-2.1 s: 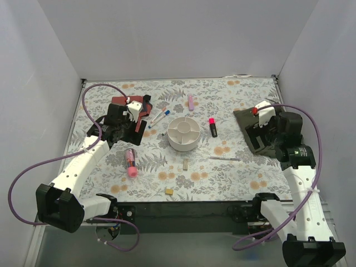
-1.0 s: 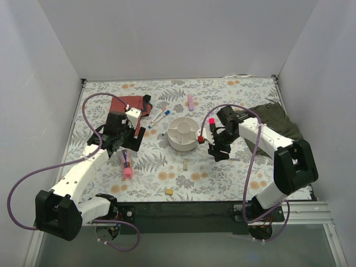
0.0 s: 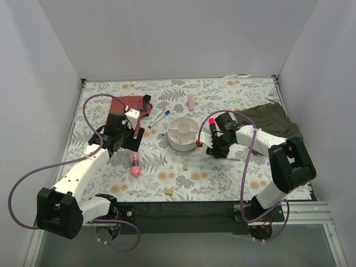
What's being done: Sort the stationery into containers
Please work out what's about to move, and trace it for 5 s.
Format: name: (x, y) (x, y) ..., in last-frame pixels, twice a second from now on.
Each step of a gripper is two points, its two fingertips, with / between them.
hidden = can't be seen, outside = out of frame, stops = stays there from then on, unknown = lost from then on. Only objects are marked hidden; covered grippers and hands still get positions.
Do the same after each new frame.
silver pen: (225, 159) (225, 159) hidden hidden (190, 110) (187, 112) (187, 118) (189, 122) stops
clear pen tube with pink cap: (135, 163) (128, 164) (127, 164) (130, 163) (133, 163) (132, 163) (131, 163) (134, 162) (134, 162) (130, 163) (127, 164)
robot's left gripper: (121, 137)/(138, 144) (118, 143)/(135, 150) (117, 143)/(134, 149) (121, 155)/(122, 155) (122, 162)/(123, 162) (124, 167)/(124, 168) (123, 170)/(124, 171) (119, 170)/(126, 175) (117, 170)/(126, 176) (113, 151)/(123, 164) (112, 121)/(109, 139)
robot's right gripper: (215, 158)/(215, 151) (214, 157)/(214, 157) (213, 133)/(213, 133) (197, 110)/(197, 110) (188, 103)/(188, 103) (183, 105)/(183, 105) (182, 108)/(182, 108) (183, 113)/(184, 111) (184, 112)/(186, 108) (195, 119)/(203, 107) (203, 132)/(210, 119)

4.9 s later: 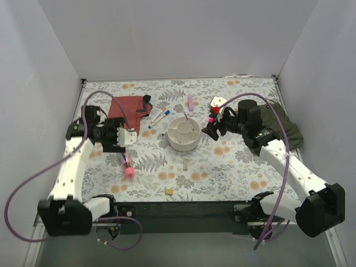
beige eraser: (185, 165) (185, 165) (185, 165) (185, 165) hidden hidden hidden hidden hidden hidden (194, 128)
robot's left gripper: (119, 127)/(119, 146) (121, 142)/(117, 159) (128, 153)/(124, 171) (115, 128)/(125, 143) (103, 123)/(120, 131) (101, 127)/(119, 134) (102, 129)/(119, 136) (102, 130)/(119, 137) (101, 127)/(118, 134) stops
robot's right gripper: (202, 129)/(209, 116) (205, 137)/(212, 124) (205, 148)/(209, 135) (196, 175)/(193, 162) (188, 162)/(181, 155) (190, 166)/(183, 162) (189, 168)/(183, 166) (184, 163)/(184, 163) (178, 151)/(178, 151) (190, 112)/(190, 112) (192, 127)/(192, 127)

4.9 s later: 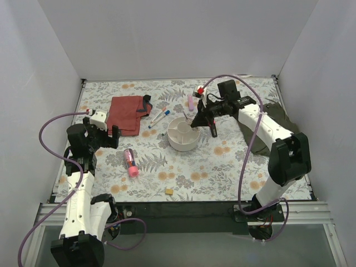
beige eraser: (194, 127) (192, 130) (191, 129) (192, 133) (191, 140) hidden hidden (191, 140) (191, 140) (191, 140) hidden
robot's left gripper: (102, 128)/(120, 133) (102, 128)/(120, 133) (101, 128)/(119, 133) (101, 128)/(119, 133) (101, 127)/(119, 132) (94, 127)/(114, 131) (97, 135)/(116, 134) (92, 132)/(112, 129) (93, 133)/(113, 130) (93, 132)/(113, 130) (96, 133)/(116, 131)
robot's right gripper: (191, 124)/(191, 124) (192, 129)/(192, 129) (190, 128)/(190, 126) (190, 131)/(191, 128) (191, 135)/(193, 129) (179, 172)/(178, 165) (172, 172)/(173, 166) (169, 190)/(170, 182) (167, 194)/(168, 187) (165, 193)/(165, 192) (164, 167)/(164, 167)

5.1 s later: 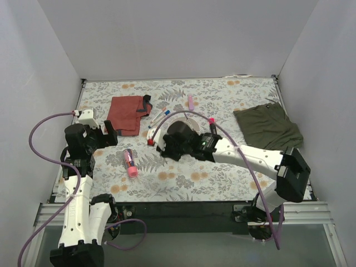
small yellow eraser: hidden hidden (192, 123) (193, 126) (192, 129) (192, 130) hidden hidden hidden hidden hidden
robot's left gripper: (97, 134)/(117, 132) (102, 135)/(120, 134) (101, 136)/(119, 135) (99, 136)/(117, 136) (99, 136)/(117, 136) (99, 136)/(117, 136) (99, 135)/(117, 135) (100, 135)/(118, 134) (103, 130)/(120, 129) (107, 131)/(124, 129) (108, 130)/(125, 128)
robot's right gripper: (163, 154)/(163, 154) (184, 118)/(184, 118) (191, 122)/(191, 122) (191, 126)/(191, 126) (191, 129)/(191, 129) (189, 131)/(191, 129) (188, 133)/(192, 129) (191, 129)/(197, 124) (209, 110)/(217, 108) (209, 116)/(217, 114) (209, 122)/(217, 120)

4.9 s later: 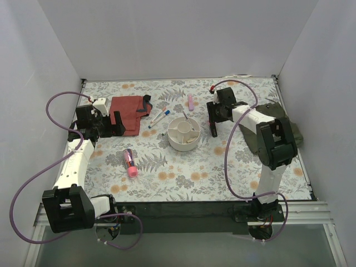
black highlighter with pink cap: (213, 127) (214, 127) (213, 115) (190, 113) (173, 112) (169, 111) (171, 115) (173, 120) stops
robot's right gripper: (210, 121)/(218, 119) (209, 122)/(213, 121) (208, 111)/(212, 110) (185, 107)/(188, 104) (168, 107)/(171, 103) (164, 107)/(167, 103) (164, 109)/(167, 106) (164, 115)/(171, 108) (176, 71)/(182, 68) (188, 97)/(192, 96) (187, 104)/(191, 103)

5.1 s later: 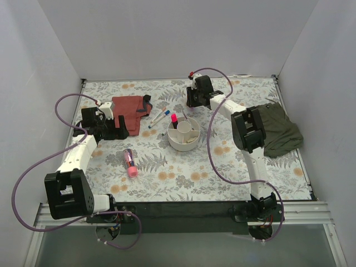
lilac highlighter: (190, 102) (190, 102) hidden hidden (194, 96) (187, 105) (176, 119) (169, 122) (165, 122) (169, 121) (174, 106)
robot's left gripper: (113, 134)/(129, 134) (114, 135)/(129, 134) (114, 133)/(130, 132) (114, 132)/(130, 132) (114, 127)/(129, 128) (140, 118)/(150, 122) (163, 117)/(163, 117) (168, 121)/(168, 121) (170, 121)/(169, 121) (172, 122)/(172, 123) (173, 107)/(175, 108)
robot's right gripper: (187, 104)/(191, 103) (189, 106)/(193, 105) (194, 110)/(198, 109) (199, 111)/(200, 111) (209, 82)/(210, 81) (191, 108)/(190, 106) (183, 116)/(183, 116) (175, 115)/(174, 114) (172, 114)/(172, 113) (191, 108)/(187, 95) (203, 105)/(208, 89)

